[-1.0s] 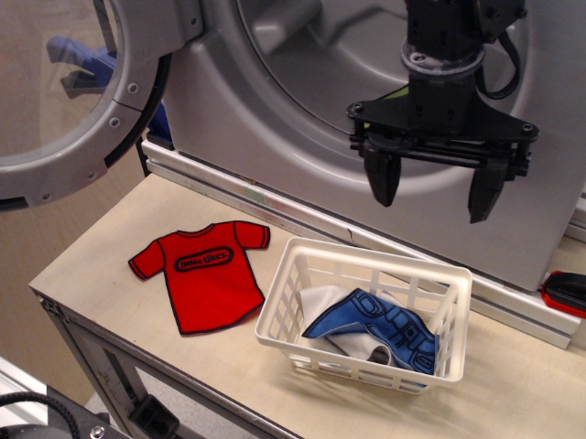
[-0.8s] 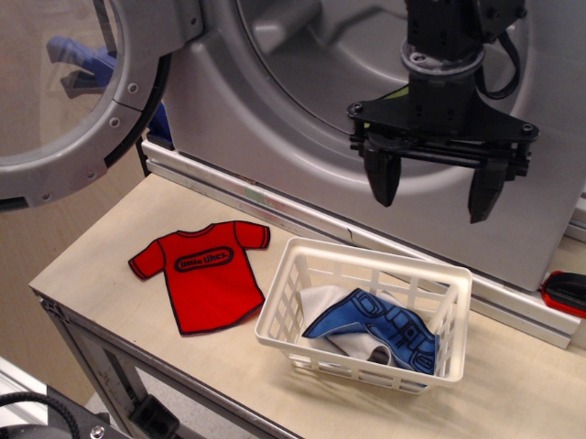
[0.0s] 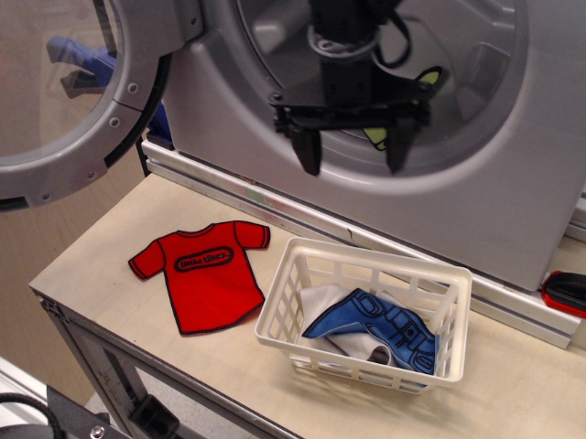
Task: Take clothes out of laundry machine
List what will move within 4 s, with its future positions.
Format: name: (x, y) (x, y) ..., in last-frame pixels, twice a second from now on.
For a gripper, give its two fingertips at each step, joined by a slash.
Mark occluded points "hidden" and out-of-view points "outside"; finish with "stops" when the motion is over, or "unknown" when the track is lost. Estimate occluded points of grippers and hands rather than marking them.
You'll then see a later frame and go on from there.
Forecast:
green felt sock: (393, 108) (393, 108) (386, 112) (386, 112) (379, 119) (385, 142) (417, 214) (386, 265) (375, 278)
black robot gripper: (313, 175)/(396, 173) (331, 137)/(406, 126) (340, 139)/(404, 129) (353, 136)/(399, 127) (363, 140)/(381, 137) (363, 156)/(383, 155) (391, 222)/(414, 224) (363, 273)/(386, 275) (334, 273)/(396, 279)

